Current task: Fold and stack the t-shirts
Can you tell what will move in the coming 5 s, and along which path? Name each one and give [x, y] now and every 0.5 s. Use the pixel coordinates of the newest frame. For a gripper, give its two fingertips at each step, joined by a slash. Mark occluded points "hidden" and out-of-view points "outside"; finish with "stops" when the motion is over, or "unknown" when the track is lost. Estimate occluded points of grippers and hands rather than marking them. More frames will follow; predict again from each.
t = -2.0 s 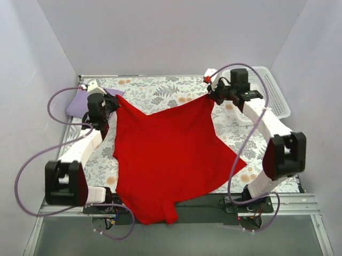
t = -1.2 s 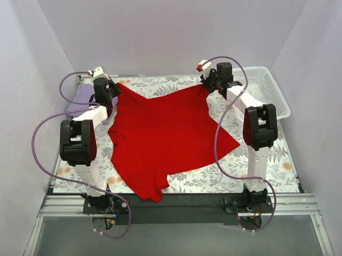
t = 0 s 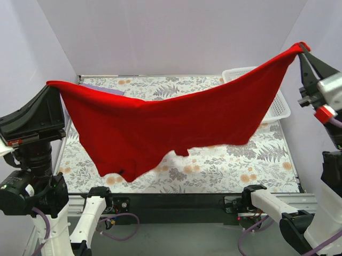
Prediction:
red t-shirt: [172, 121] [170, 150] [170, 148] [168, 144] stops
robot's left gripper: [53, 77]/[54, 78] [113, 89]/[114, 89] [122, 92]/[123, 91] [120, 89]/[121, 89] [118, 90]/[120, 89] [106, 101]/[118, 96] [107, 123]/[119, 117] stops
robot's right gripper: [296, 41]/[296, 41] [218, 81]/[218, 81] [200, 100]/[200, 100] [201, 89]/[201, 89] [198, 94]/[207, 86] [219, 126]/[227, 116] [233, 140]/[243, 135] [234, 145]/[238, 143] [228, 145]/[228, 145] [221, 144]/[226, 140] [224, 145]/[230, 142]

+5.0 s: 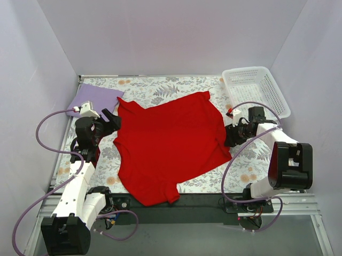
red t-shirt: [167, 144] [170, 145] [173, 145] [176, 146] [179, 146] [181, 146] [181, 153] stops
robot's left gripper: [108, 122]/[120, 117] [108, 122]/[120, 117] [109, 123]/[121, 118] [114, 131]/[125, 125] [117, 135]/[126, 129] [123, 131]/[126, 130] [121, 139]/[122, 139] [116, 136]/[123, 131] [120, 118]/[127, 115] [123, 111]/[128, 110] [124, 111]/[129, 109]
robot's right gripper: [224, 145]/[230, 142] [227, 143]/[227, 143] [241, 147]/[241, 147] [250, 153]/[250, 153] [256, 156]/[256, 156] [256, 158]/[256, 158] [259, 159]/[259, 159] [255, 156]/[263, 150] [219, 134]/[222, 125] [208, 109]/[213, 104] [209, 104]/[214, 100]

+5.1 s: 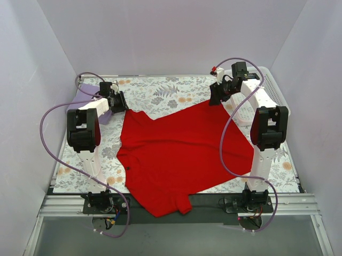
red t-shirt: [182, 155] [182, 155] [182, 155] [180, 154] [175, 152] [174, 152] stops
robot's left gripper: [124, 111]/[129, 109] [127, 111]/[129, 110] [124, 114]/[125, 114] [114, 117]/[115, 117] [106, 113]/[107, 112] [107, 112]/[108, 111] [108, 111]/[109, 111] [109, 111]/[110, 111] [110, 111]/[111, 110] [111, 110]/[112, 110] [107, 98]/[108, 98]
robot's right gripper: [209, 105]/[215, 100] [209, 102]/[215, 98] [210, 98]/[216, 94] [211, 100]/[216, 97] [210, 97]/[216, 93] [204, 94]/[210, 92] [200, 95]/[206, 92] [200, 92]/[205, 90] [200, 94]/[204, 93] [202, 95]/[202, 95] [205, 90]/[205, 90]

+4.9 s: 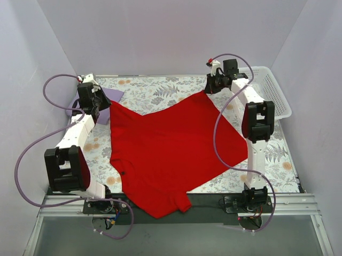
red t-shirt: [173, 150] [172, 146] [172, 136] [169, 95] [182, 92] [177, 144] [175, 158] [174, 144] [174, 140] [172, 132] [164, 93]
robot's left gripper: [108, 100]/[109, 100] [104, 92]/[105, 92] [99, 84]/[100, 84] [72, 57]/[73, 56] [38, 49]/[39, 49] [101, 80]/[102, 79] [120, 109]/[121, 108] [113, 91]/[114, 90] [114, 90]/[115, 89] [104, 79]/[105, 79] [42, 58]/[43, 58]
robot's right gripper: [204, 92]/[204, 92] [212, 86]/[212, 86] [228, 70]/[228, 70] [268, 40]/[268, 40] [313, 24]/[313, 24] [235, 75]/[235, 75] [214, 104]/[214, 104] [218, 88]/[218, 88] [219, 88]/[219, 88] [222, 86]/[222, 86] [296, 33]/[296, 33]

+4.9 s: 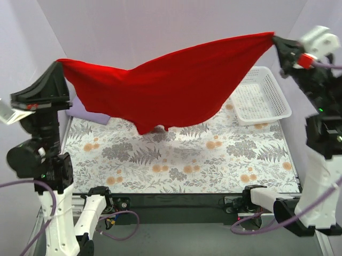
red t-shirt: [162, 87] [172, 129] [173, 144] [173, 156] [172, 147] [171, 144] [168, 114] [176, 127] [170, 155] [170, 162] [170, 154]
robot's left gripper: [56, 59]/[58, 59] [6, 61]/[8, 61] [108, 91]/[109, 91] [119, 99]/[120, 99] [113, 91]/[114, 90] [112, 89]/[113, 89] [85, 65]/[86, 65] [12, 72]/[14, 73] [93, 75]/[94, 75] [120, 109]/[121, 108] [119, 95]/[120, 94]
robot's right gripper: [274, 34]/[274, 34] [320, 32]/[320, 32] [224, 88]/[224, 88] [210, 98]/[210, 98] [214, 91]/[214, 91] [216, 89]/[216, 89] [245, 43]/[245, 43] [339, 39]/[339, 39] [239, 72]/[239, 72] [214, 105]/[214, 105] [217, 94]/[217, 94]

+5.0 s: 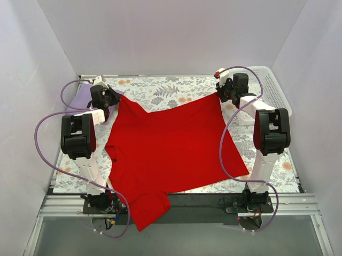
robot's left gripper: [119, 95]/[120, 94] [118, 90]/[118, 90] [117, 94]/[118, 93] [119, 98]/[119, 97] [118, 104]/[119, 104] [118, 109]/[119, 109] [119, 114]/[120, 113] [122, 118]/[123, 117] [124, 123]/[125, 122] [126, 126]/[127, 126] [126, 128]/[127, 128]
robot's right gripper: [217, 94]/[217, 94] [220, 90]/[220, 90] [218, 93]/[218, 93] [219, 96]/[219, 96] [220, 98]/[220, 98] [221, 98]/[221, 98] [222, 100]/[222, 100] [223, 100]/[223, 100] [224, 102]/[224, 102] [224, 104]/[224, 104] [226, 106]/[226, 106]

